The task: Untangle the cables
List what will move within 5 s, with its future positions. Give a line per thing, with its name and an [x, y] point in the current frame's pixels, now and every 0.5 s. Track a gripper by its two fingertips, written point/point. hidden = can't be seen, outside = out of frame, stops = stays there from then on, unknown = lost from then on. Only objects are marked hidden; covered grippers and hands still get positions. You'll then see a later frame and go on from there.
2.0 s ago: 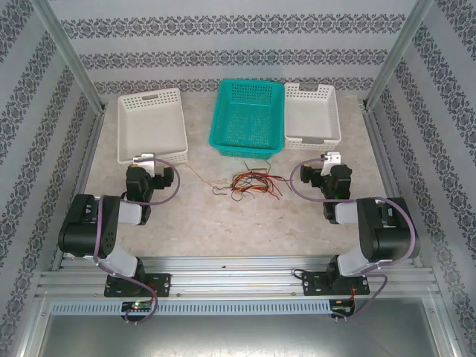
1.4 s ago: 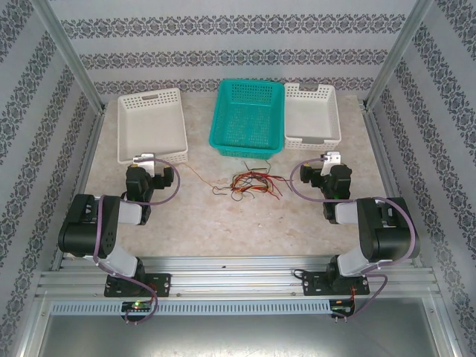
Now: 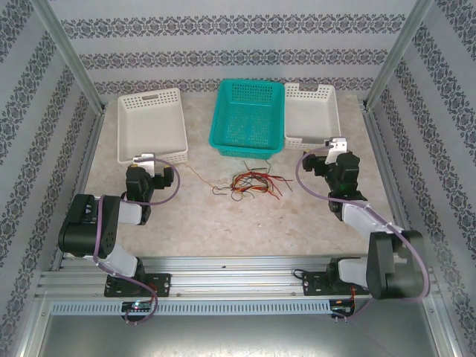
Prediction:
robot's left gripper: [141, 165]/[166, 165] [141, 164]/[166, 165] [137, 160]/[164, 160] [139, 162]/[163, 156] [144, 164]/[165, 152] [157, 183]/[178, 173] [177, 194]/[201, 189] [187, 192]/[211, 189] [184, 195]/[207, 191] [181, 200]/[204, 194] [184, 204]/[206, 197]
robot's right gripper: [309, 151]/[335, 150] [325, 127]/[349, 138] [323, 134]/[342, 149] [311, 128]/[331, 141] [301, 141]/[323, 152] [288, 162]/[310, 170] [281, 175]/[300, 181] [261, 178]/[278, 180] [255, 181]/[272, 182] [252, 182]/[270, 183] [251, 182]/[268, 182]

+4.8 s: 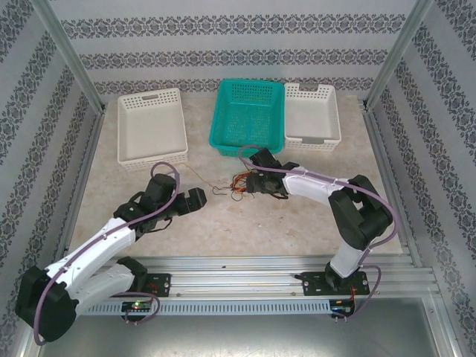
yellow cable: [251, 184] [251, 184] [250, 184] [249, 184] [234, 187] [233, 188] [230, 190] [228, 192] stops
red cables: [258, 183] [257, 184] [256, 184] [254, 184] [237, 187] [236, 188] [233, 190] [230, 191] stops
black cables: [248, 184] [248, 184] [247, 184] [246, 185] [230, 187] [230, 187] [228, 189] [226, 190] stops
thin orange cable: [217, 184] [217, 184] [217, 184] [216, 184] [205, 185] [205, 185] [204, 187] [204, 189] stops
robot's left gripper: [181, 204]/[203, 197] [186, 206]/[208, 200] [189, 210]/[213, 207] [188, 209]/[212, 207] [186, 214]/[210, 212] [186, 214]/[211, 213] [198, 193]/[223, 198] [196, 181]/[220, 187] [206, 184]/[227, 190] [210, 191]/[225, 195] [213, 194]/[220, 196]
robot's right gripper: [253, 185]/[270, 185] [250, 183]/[267, 183] [255, 183]/[267, 183] [260, 184]/[264, 184] [247, 186]/[247, 186] [243, 185]/[243, 185] [238, 185]/[238, 185] [235, 188]/[235, 188] [233, 189]/[233, 189] stops

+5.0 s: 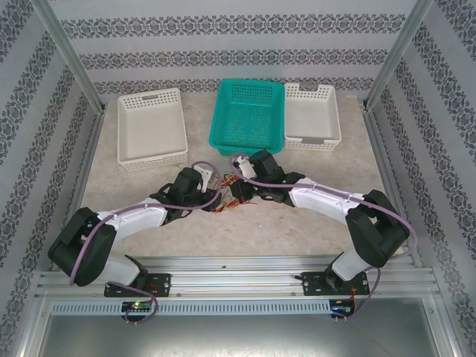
yellow cable: [226, 195] [224, 196] [222, 196] [227, 197] [231, 196] [235, 195] [236, 197] [232, 200] [238, 202] [237, 205] [237, 207]
red cables: [228, 193] [223, 189] [218, 186] [223, 188] [225, 189] [227, 189] [227, 190] [224, 193] [228, 195] stops
black cables: [224, 192] [222, 189] [219, 187] [223, 189] [225, 189] [226, 190] [227, 191] [224, 194] [228, 197] [228, 199] [227, 201]
thin orange cable: [205, 192] [206, 195] [207, 198] [213, 202] [217, 203] [221, 203] [224, 204] [222, 206] [225, 209] stops
robot's left gripper: [213, 194]/[220, 196] [215, 195]/[215, 195] [208, 195]/[208, 195] [214, 198]/[214, 198] [218, 201]/[219, 201] [218, 201]/[218, 201] [221, 202]/[221, 202] [216, 206]/[216, 206] [221, 208]/[221, 208] [218, 210]/[219, 210] [217, 209]/[217, 209]
robot's right gripper: [231, 190]/[231, 190] [232, 189]/[232, 188] [230, 187]/[243, 181] [228, 207]/[240, 203] [230, 201]/[238, 200] [241, 196]/[242, 196] [244, 197]/[249, 197] [253, 192]/[262, 193] [244, 194]/[256, 190] [244, 201]/[251, 198] [246, 202]/[246, 202]

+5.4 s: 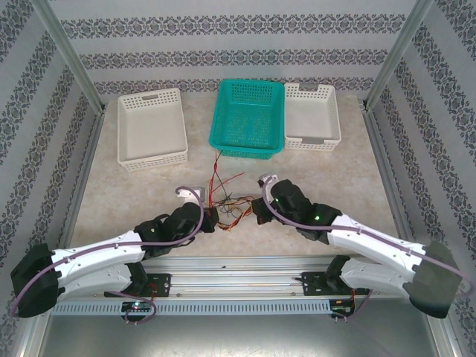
yellow cable: [237, 209] [242, 205] [247, 200] [249, 199] [237, 197] [230, 194] [231, 191] [233, 187] [226, 188] [220, 188] [232, 190]
red cables: [227, 199] [236, 200] [245, 202] [249, 203] [240, 199] [233, 195] [233, 193] [236, 190] [231, 193] [227, 193] [235, 195]
black cables: [227, 203] [234, 204] [241, 205] [244, 207] [238, 205] [232, 202] [232, 201] [235, 199] [235, 201] stops
thin orange cable: [229, 213] [236, 212] [242, 210] [246, 210] [246, 209] [243, 214] [240, 217] [239, 216] [234, 215] [228, 214] [223, 217]
robot's left gripper: [216, 211]/[216, 211] [213, 213]/[221, 213] [226, 215]/[240, 215] [233, 212]/[240, 212] [229, 207]/[230, 207] [222, 203]/[223, 203] [228, 194]/[228, 194] [230, 195]/[231, 195] [219, 195]/[219, 195] [211, 196]/[212, 196] [217, 198]/[218, 198]
robot's right gripper: [253, 202]/[253, 202] [263, 193]/[263, 193] [259, 185]/[259, 185] [254, 187]/[254, 187] [264, 186]/[264, 186] [265, 188]/[274, 187] [245, 205]/[253, 203] [245, 201]/[251, 201] [265, 191]/[265, 191] [276, 186]/[276, 186] [272, 186]/[279, 186]

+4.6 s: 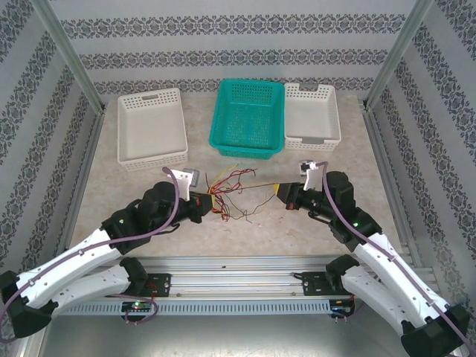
yellow cable: [219, 188] [237, 190] [249, 192] [252, 195] [250, 195] [252, 189] [257, 171] [262, 157] [260, 158] [259, 160] [257, 161]
red cables: [226, 192] [238, 197] [246, 201] [249, 205] [250, 208] [252, 206] [256, 194] [259, 181] [256, 184] [254, 186] [252, 188]
black cables: [235, 201] [238, 204] [240, 207] [240, 212] [241, 213] [242, 211] [247, 197] [252, 180] [250, 182] [248, 183] [246, 184]
thin orange cable: [227, 213] [222, 218] [220, 221] [221, 223] [221, 223] [220, 222] [221, 217] [223, 210] stops
robot's left gripper: [212, 196]/[212, 196] [220, 197]/[221, 197] [241, 199]/[242, 199] [244, 201]/[245, 201] [245, 204]/[245, 205] [245, 205]/[246, 206] [244, 204]/[249, 210] [241, 212]/[250, 220] [239, 206]/[248, 215] [230, 197]/[243, 206] [230, 192]/[245, 202]
robot's right gripper: [276, 186]/[276, 186] [272, 185]/[280, 185] [254, 197]/[262, 194] [255, 187]/[264, 185] [254, 182]/[263, 184] [257, 179]/[259, 179] [265, 160]/[265, 160] [267, 151]/[267, 151] [268, 151]/[268, 151] [267, 150]/[267, 150] [263, 152]/[263, 152]

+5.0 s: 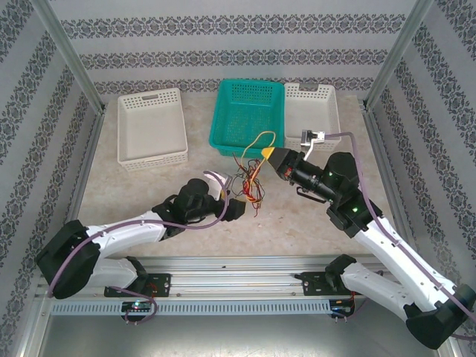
yellow cable: [257, 161] [254, 165] [268, 167] [284, 170] [300, 172] [316, 175] [312, 185] [318, 191] [320, 191] [320, 179] [314, 149]
red cables: [252, 188] [249, 190] [260, 190] [263, 190] [265, 190] [267, 190] [257, 189] [248, 193] [198, 211] [175, 221] [196, 215]
black cables: [246, 184] [243, 185] [250, 184] [242, 184] [235, 184] [227, 184] [222, 187] [199, 193] [166, 200] [154, 204] [185, 197]
thin orange cable: [224, 208] [224, 208] [224, 210] [205, 205] [186, 200] [167, 194] [164, 200] [143, 195] [140, 204] [145, 205] [180, 186]
robot's left gripper: [230, 192]/[245, 202] [234, 188]/[244, 194] [240, 193]/[240, 193] [216, 193]/[216, 194] [187, 183]/[187, 183] [170, 179]/[170, 179] [161, 181]/[161, 181] [134, 185]/[135, 185] [129, 181]/[129, 181] [156, 177]/[156, 177] [189, 162]/[189, 162]
robot's right gripper: [263, 152]/[263, 152] [261, 156]/[261, 156] [273, 159]/[273, 159] [305, 154]/[305, 154] [325, 164]/[325, 164] [337, 178]/[337, 178] [339, 186]/[339, 186] [345, 200]/[345, 200] [353, 201]/[353, 201] [350, 169]/[350, 169] [340, 132]/[340, 132]

